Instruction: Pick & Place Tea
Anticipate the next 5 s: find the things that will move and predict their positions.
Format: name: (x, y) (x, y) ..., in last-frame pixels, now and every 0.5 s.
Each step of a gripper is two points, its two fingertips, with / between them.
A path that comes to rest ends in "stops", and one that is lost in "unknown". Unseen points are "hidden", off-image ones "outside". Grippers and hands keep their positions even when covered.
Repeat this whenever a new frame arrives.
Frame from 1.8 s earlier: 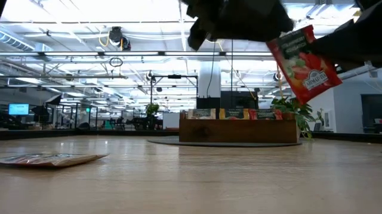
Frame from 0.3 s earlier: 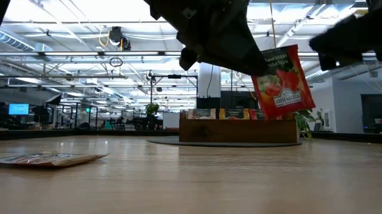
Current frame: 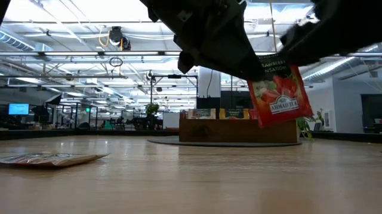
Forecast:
red strawberry tea packet: (278, 90) (277, 92) (275, 91) (272, 93) (268, 95) (269, 110) (271, 118) (272, 122) stops
beige tea packet: (49, 159) (49, 159) (49, 159) (49, 159) (49, 159) (49, 159) (49, 159) (49, 159) (49, 159) (72, 158) (130, 156)
robot's left gripper: (262, 79)/(262, 79) (258, 81)/(258, 81) (258, 81)/(258, 81) (239, 68)/(247, 61) (199, 45)/(205, 36) (199, 54)/(206, 47) (202, 57)/(210, 50) (133, 104)/(129, 95) (30, 127)/(31, 125) (12, 145)/(18, 147) (67, 154)/(75, 160)
robot's right gripper: (287, 57)/(271, 67) (284, 65)/(265, 75) (266, 74)/(266, 74) (273, 65)/(273, 65) (262, 73)/(262, 73) (266, 105)/(266, 105) (267, 116)/(266, 116) (257, 79)/(253, 83) (319, 26)/(292, 42) (313, 57)/(296, 63) (320, 50)/(301, 58)

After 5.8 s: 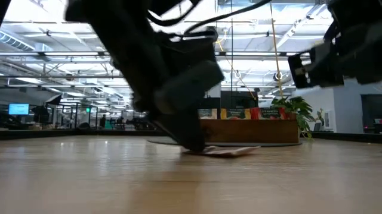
beige tea packet: (222, 152) (242, 151) (249, 153) (245, 153) (271, 154) (289, 155) (280, 155) (267, 155) (256, 155) (250, 155) (249, 155)
robot's left gripper: (180, 159)/(188, 164) (206, 155)/(214, 159) (207, 161)/(216, 166) (212, 125)/(221, 126) (210, 121)/(221, 119) (224, 114)/(235, 112) (231, 114)/(243, 110) (230, 148)/(249, 145) (232, 159)/(260, 150) (204, 159)/(223, 154) (210, 151)/(235, 141)
robot's right gripper: (330, 69)/(308, 75) (281, 117)/(268, 115) (252, 151)/(251, 150) (273, 183)/(273, 183) (280, 169)/(280, 169) (312, 126)/(312, 126) (292, 166)/(292, 166) (300, 184)/(300, 184) (297, 197)/(297, 197) (298, 199)/(298, 199) (299, 200)/(299, 200)

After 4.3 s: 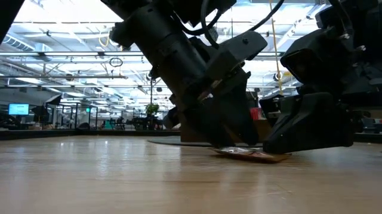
beige tea packet: (251, 155) (249, 155) (249, 155) (257, 153) (255, 157) (264, 153) (274, 150) (277, 148) (276, 147) (274, 142) (267, 123)
robot's left gripper: (222, 164)/(242, 159) (200, 156)/(224, 148) (225, 159)/(250, 149) (249, 155)/(270, 144) (238, 146)/(258, 134) (210, 149)/(229, 142) (215, 146)/(235, 138) (231, 136)/(250, 126) (240, 150)/(260, 141) (258, 142)/(267, 138) (244, 117)/(244, 117)
robot's right gripper: (297, 197)/(297, 197) (299, 200)/(299, 200) (297, 199)/(297, 199) (298, 199)/(298, 199) (300, 200)/(300, 200) (308, 150)/(308, 150) (327, 160)/(327, 160) (317, 183)/(317, 183) (318, 185)/(318, 185) (316, 184)/(316, 184) (313, 137)/(311, 137)

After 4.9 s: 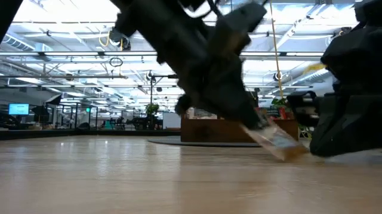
beige tea packet: (272, 135) (249, 77) (237, 96) (254, 90) (258, 84) (256, 86) (234, 89) (196, 75) (204, 95) (209, 109) (209, 114)
robot's left gripper: (255, 128)/(255, 128) (237, 62)/(237, 62) (229, 77)/(229, 77) (242, 74)/(242, 74) (247, 70)/(247, 70) (244, 70)/(249, 68) (151, 95)/(156, 95) (145, 93)/(145, 94) (146, 94)/(147, 95) (166, 106)/(168, 108) (167, 107)/(169, 109)
robot's right gripper: (311, 160)/(311, 160) (306, 57)/(285, 66) (276, 44)/(249, 62) (263, 55)/(238, 68) (253, 57)/(238, 66) (250, 74)/(250, 74) (226, 75)/(226, 75) (193, 72)/(193, 72) (205, 93)/(205, 93) (203, 106)/(203, 106) (203, 113)/(203, 113)

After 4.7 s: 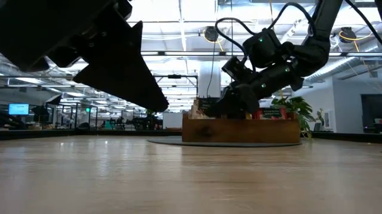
beige tea packet: (209, 114) (209, 114) (208, 114) (208, 114) (208, 120) stops
red tea packet: hidden hidden hidden hidden hidden hidden hidden hidden (378, 155) (363, 159) (351, 163)
robot's left gripper: (167, 107)/(169, 109) (168, 109)/(170, 111) (173, 111)/(175, 112) (183, 111)/(186, 113) (189, 111)/(192, 112) (189, 114)/(191, 115) (271, 76)/(277, 72) (323, 113)/(327, 111) (326, 114)/(330, 112) (334, 124)/(338, 122) (335, 134)/(339, 134)
robot's right gripper: (204, 113)/(204, 113) (201, 108)/(201, 108) (208, 82)/(209, 82) (220, 78)/(220, 78) (206, 108)/(206, 108) (213, 83)/(213, 83) (358, 80)/(358, 80) outside outside outside (373, 185)/(373, 185)

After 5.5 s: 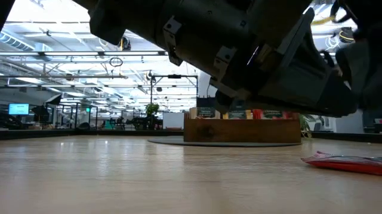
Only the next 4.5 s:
red tea packet: (350, 163) (350, 163) (360, 163) (366, 162) (362, 162) (366, 161) (375, 161) (374, 161) (371, 162) (367, 162)
robot's left gripper: (352, 112)/(358, 110) (336, 132)/(341, 132) (338, 175)/(343, 175) (328, 175)/(333, 175) (347, 124)/(352, 124) (359, 153)/(361, 153) (354, 170)/(357, 171) (380, 139)/outside outside outside
robot's right gripper: (363, 110)/(363, 110) (376, 147)/(376, 147) outside outside outside outside outside outside outside outside

